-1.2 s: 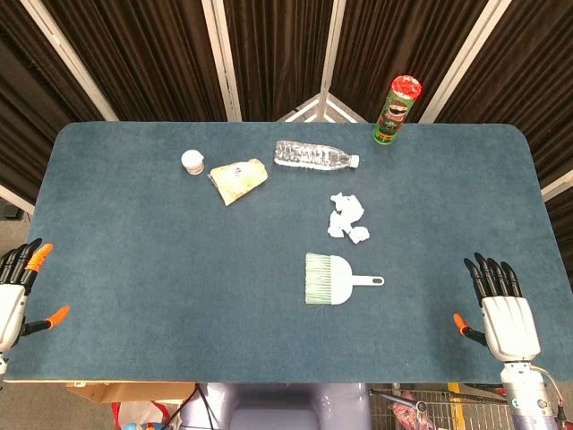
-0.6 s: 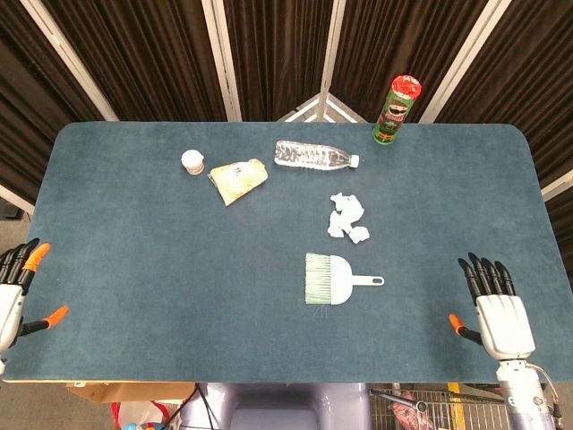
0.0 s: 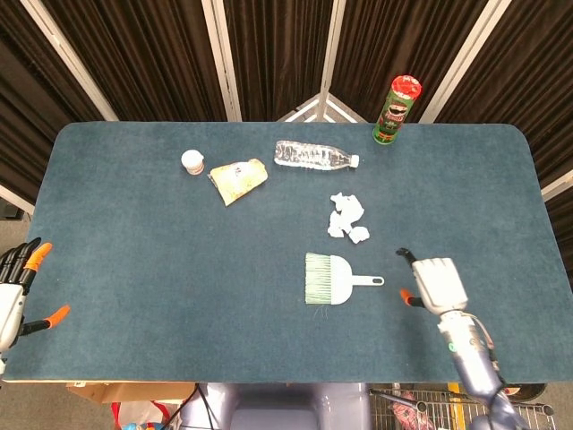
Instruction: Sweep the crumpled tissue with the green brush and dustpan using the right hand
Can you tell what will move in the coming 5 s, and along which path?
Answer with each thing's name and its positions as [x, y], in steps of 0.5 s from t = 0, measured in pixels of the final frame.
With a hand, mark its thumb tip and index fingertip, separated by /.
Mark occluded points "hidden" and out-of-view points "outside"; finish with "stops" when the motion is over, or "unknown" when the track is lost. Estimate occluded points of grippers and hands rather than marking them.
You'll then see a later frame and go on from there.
green hand brush: [337, 279] [337, 279] [337, 280] [337, 280] [337, 280] [338, 280] [339, 271] [335, 243] [345, 227] [358, 216] [404, 205]
medium crumpled tissue: [338, 225] [338, 225] [338, 225] [338, 225] [338, 225] [338, 225] [338, 225] [338, 225] hidden hidden [352, 219]
round crumpled tissue: [359, 235] [359, 235] [359, 235] [359, 235] [359, 235] [359, 235] [359, 235] [359, 235] [360, 235] [361, 235] [372, 228]
right robot hand: [401, 290]/[397, 252] [377, 286]/[375, 261] [363, 284]/[363, 267] [363, 288]/[363, 269] [365, 291]/[365, 272] [367, 292]/[369, 274] [369, 278]/[370, 261] [365, 248]/[366, 232] [374, 232]/[374, 217] [387, 219]/[386, 206] [431, 209]/[430, 196]

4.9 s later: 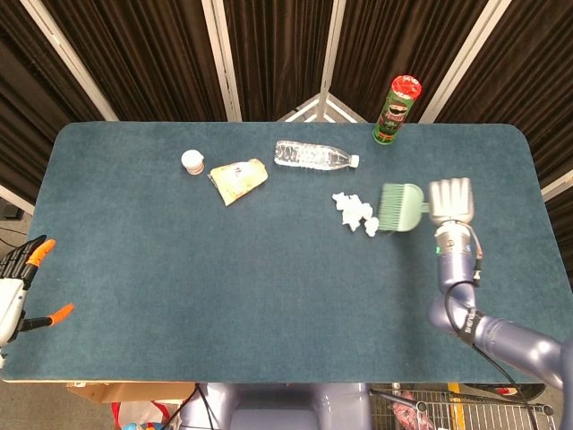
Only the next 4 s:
green hand brush: [407, 208] [391, 193] [354, 200] [362, 206] [401, 201] [441, 193] [403, 231] [346, 276] [342, 293]
small crumpled tissue: [340, 201] [340, 201] hidden hidden hidden [392, 195] stops
large crumpled tissue: [359, 207] [359, 207] [359, 207] [359, 207] hidden [411, 208] [417, 214] stops
medium crumpled tissue: [352, 219] [353, 220] [354, 220] [355, 220] hidden [411, 222] [410, 234] stops
right robot hand: [433, 212]/[433, 199] [420, 197]/[419, 184] [377, 201]/[375, 187] [383, 204]/[381, 191] [422, 200]/[420, 186] [459, 194]/[458, 180] [432, 232]/[429, 216] [379, 279]/[377, 260] [396, 296]/[389, 254]

